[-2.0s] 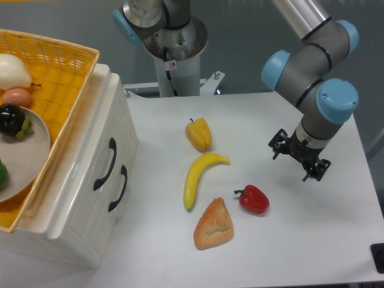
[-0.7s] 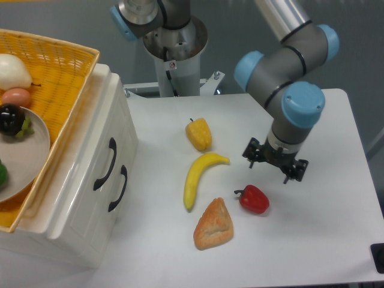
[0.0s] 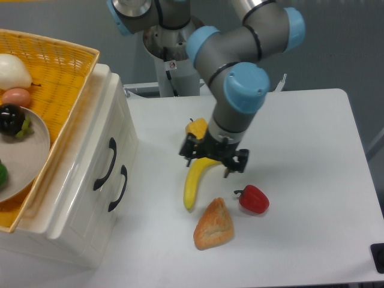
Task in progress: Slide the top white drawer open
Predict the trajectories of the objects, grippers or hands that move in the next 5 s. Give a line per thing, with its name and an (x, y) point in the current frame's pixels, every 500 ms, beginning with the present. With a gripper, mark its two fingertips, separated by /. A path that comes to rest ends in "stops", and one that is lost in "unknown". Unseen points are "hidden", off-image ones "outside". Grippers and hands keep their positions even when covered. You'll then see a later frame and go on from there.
gripper: (226, 174)/(192, 164) (194, 171)/(160, 159) (173, 168)/(141, 155) (160, 168)/(127, 155) (150, 169)/(118, 156) (141, 169)/(110, 156) (140, 169)/(111, 156) (138, 169)/(110, 157) (136, 170)/(110, 159) (132, 169)/(108, 158) (124, 167)/(104, 157)

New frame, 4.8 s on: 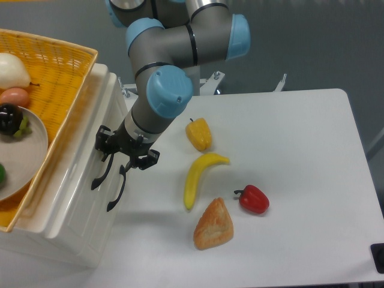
top white drawer: (46, 158) (46, 158) (46, 158) (46, 158) (47, 158) (48, 158) (49, 159) (54, 159) (65, 161) (78, 163) (89, 164)
gripper: (126, 168)/(104, 157) (122, 166)/(106, 158) (120, 165)/(107, 159) (119, 164)/(108, 160) (117, 163)/(109, 159) (117, 163)/(111, 160) (118, 162)/(113, 160) (120, 163)/(116, 161) (135, 164)/(131, 163) (148, 166)/(144, 165) (158, 168)/(154, 167)

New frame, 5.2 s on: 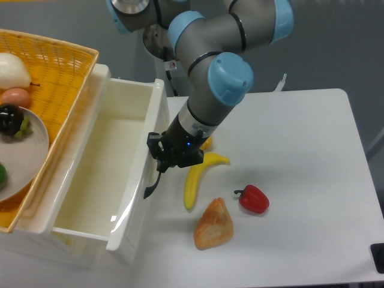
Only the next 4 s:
top white drawer: (94, 164) (106, 166) (117, 167) (124, 168) stops
gripper: (163, 169)/(159, 167) (175, 170)/(171, 169) (184, 171)/(181, 170) (192, 172)/(189, 171) (195, 172)/(191, 171) (211, 174)/(184, 164) (232, 171)/(200, 160) (256, 181)/(223, 169) (287, 175)/(255, 158)

